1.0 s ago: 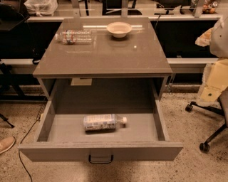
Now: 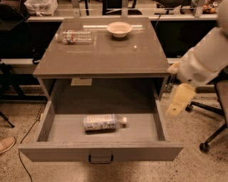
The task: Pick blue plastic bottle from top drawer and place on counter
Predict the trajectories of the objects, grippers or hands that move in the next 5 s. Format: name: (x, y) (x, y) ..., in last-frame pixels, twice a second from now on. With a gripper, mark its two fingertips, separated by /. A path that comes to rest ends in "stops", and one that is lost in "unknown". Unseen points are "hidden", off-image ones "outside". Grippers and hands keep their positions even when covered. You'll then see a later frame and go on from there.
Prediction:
plastic bottle with blue and white label: (104, 122) (104, 122) (104, 122) (104, 122) (104, 122) (104, 122) (104, 122) (106, 121) (110, 120) (119, 114) (129, 102)
robot gripper with yellow fingers: (169, 116)/(172, 97) (150, 119)/(154, 102) (132, 122)/(136, 106) (118, 125)/(122, 110) (110, 127)/(114, 112) (104, 129)/(107, 114) (100, 132)/(104, 117) (104, 130)/(108, 116) (111, 126)/(114, 113) (121, 121)/(123, 106) (131, 109)/(135, 93)

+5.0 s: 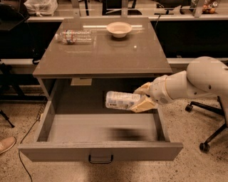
plastic bottle with blue and white label: (129, 102) (133, 86) (137, 70) (137, 57) (131, 46) (125, 40) (118, 45) (114, 48) (112, 49) (113, 49) (115, 50)
robot gripper with yellow fingers: (131, 109)/(135, 93) (136, 94)/(140, 78) (140, 80)/(144, 62) (140, 66)/(145, 49) (133, 53)/(139, 39) (125, 46)/(132, 34) (117, 50)/(124, 38) (114, 53)/(120, 41) (112, 53)/(118, 42) (114, 57)/(122, 43) (117, 60)/(126, 45)

